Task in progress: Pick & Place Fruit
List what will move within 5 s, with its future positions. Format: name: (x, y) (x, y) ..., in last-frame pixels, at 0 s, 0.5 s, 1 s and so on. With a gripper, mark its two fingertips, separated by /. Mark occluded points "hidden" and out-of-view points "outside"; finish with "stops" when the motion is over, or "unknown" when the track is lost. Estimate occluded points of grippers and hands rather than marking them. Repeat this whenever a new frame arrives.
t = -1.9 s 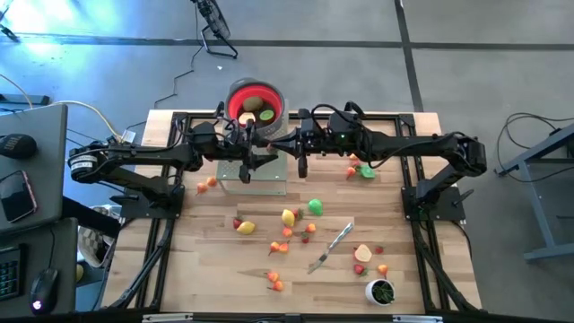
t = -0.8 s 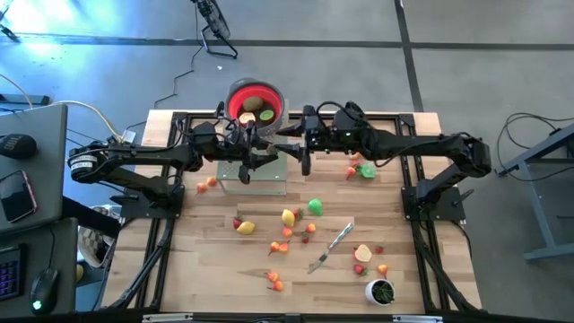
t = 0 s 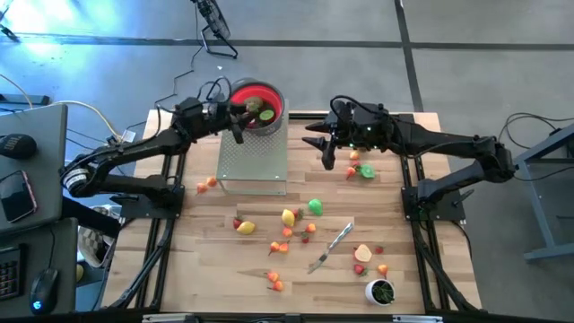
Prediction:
strawberry with green leaves: (253, 109) (245, 99) (249, 105) (254, 111) stops
robot's left gripper: (255, 106)/(258, 112) (245, 97)/(249, 103) (242, 95)/(250, 104) (243, 97)/(248, 102) (250, 106)/(253, 111) (247, 126)/(249, 133) (249, 149)/(251, 157) (249, 166)/(251, 175) (248, 175)/(249, 184) (235, 173)/(236, 182) (232, 173)/(232, 182)
robot's right gripper: (303, 138)/(306, 129) (305, 132)/(308, 124) (305, 133)/(308, 124) (305, 133)/(308, 125) (305, 136)/(308, 128) (306, 151)/(308, 143) (305, 162)/(307, 155) (306, 197)/(306, 187) (305, 209)/(305, 200) (308, 219)/(308, 210) (306, 229)/(306, 220)

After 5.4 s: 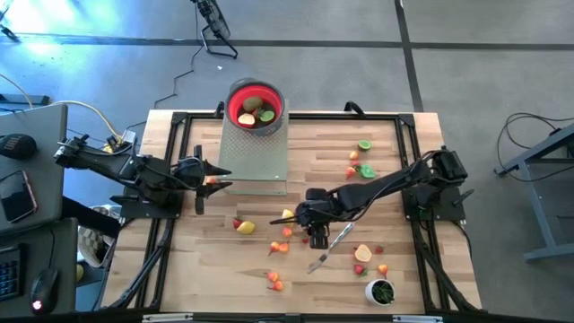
robot's right gripper: (305, 230)/(305, 222) (309, 232)/(309, 224) (311, 233)/(311, 225) (307, 233)/(307, 225) (314, 230)/(317, 222) (315, 230)/(322, 219) (317, 230)/(326, 221) stops

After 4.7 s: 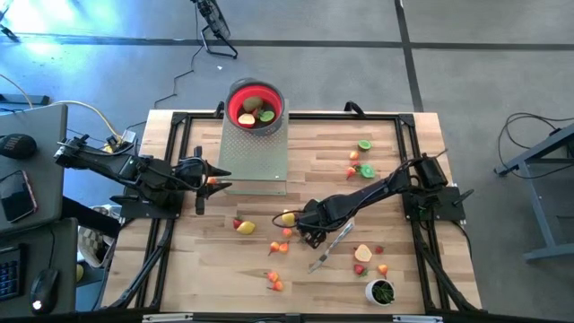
robot's left gripper: (231, 174)/(232, 183) (231, 174)/(232, 183) (231, 174)/(232, 183) (232, 171)/(233, 180) (231, 159)/(233, 167) (230, 155)/(233, 164) (263, 156)/(264, 165) (267, 153)/(265, 162) (268, 153)/(266, 163) (275, 153)/(273, 161) (280, 159)/(278, 168)
robot's right gripper: (319, 231)/(327, 221) (320, 228)/(325, 222) (319, 228)/(323, 223) (307, 210)/(310, 205) (290, 173)/(293, 167) (283, 162)/(285, 155) (284, 171)/(284, 163) (283, 163)/(284, 155) stops

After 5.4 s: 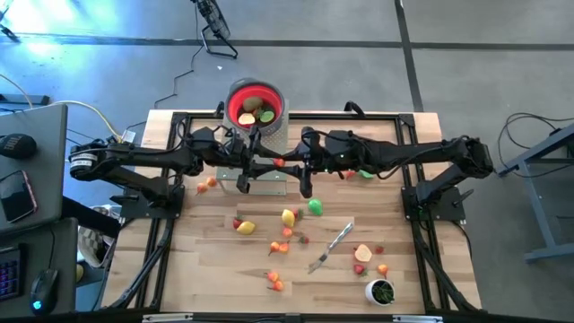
red-orange cherry: (279, 161) (278, 161) (278, 161) (278, 160) (278, 160) (277, 160) (277, 160) (279, 135) (265, 109) (257, 107) (256, 117)
robot's left gripper: (282, 158)/(280, 167) (282, 157)/(280, 167) (282, 158)/(280, 167) (281, 159)/(280, 165) (281, 159)/(280, 165) (281, 159)/(280, 165) (281, 159)/(280, 164) (282, 130)/(282, 135) (261, 103)/(264, 107) stops
robot's right gripper: (278, 167)/(279, 160) (277, 165)/(278, 158) (277, 165)/(278, 157) (277, 165)/(278, 157) (277, 171)/(278, 158) (277, 165)/(281, 146) (282, 166)/(285, 148) (290, 173)/(294, 155) (291, 168)/(295, 150) stops

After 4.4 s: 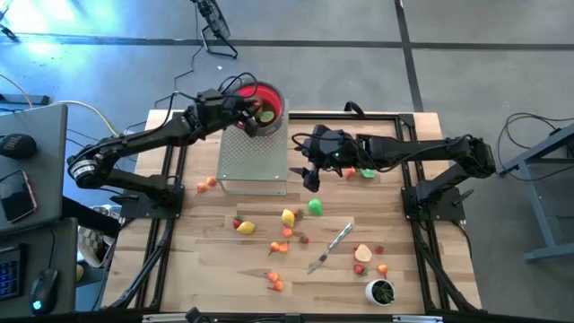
red-orange cherry: (257, 105) (257, 117) stops
robot's left gripper: (258, 102)/(261, 106) (257, 101)/(262, 107) (263, 108)/(266, 112) (262, 128)/(263, 134) (251, 160)/(250, 167) (240, 181)/(238, 189) (237, 200)/(235, 207) (232, 197)/(230, 205) stops
robot's right gripper: (291, 167)/(296, 149) (290, 166)/(295, 148) (290, 166)/(295, 149) (292, 172)/(299, 156) (293, 180)/(298, 165) (299, 188)/(305, 174) (299, 194)/(305, 178) (300, 195)/(305, 179) (289, 192)/(295, 177) (301, 200)/(310, 186) (306, 199)/(318, 187)

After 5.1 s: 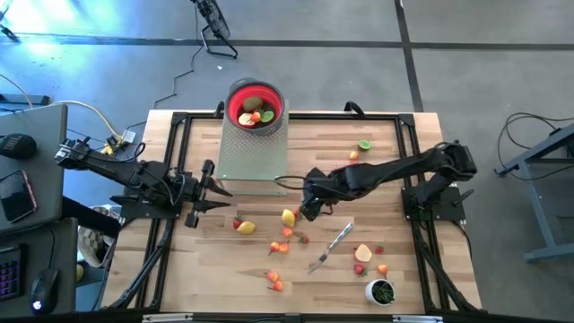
robot's right gripper: (308, 204)/(319, 192) (311, 210)/(322, 198) (309, 211)/(320, 200) (309, 212)/(319, 200) (311, 212)/(319, 203) (311, 213)/(319, 204) (310, 214)/(319, 205) (309, 214)/(317, 205) (309, 213)/(317, 205) (304, 215)/(312, 207) (299, 204)/(305, 195)

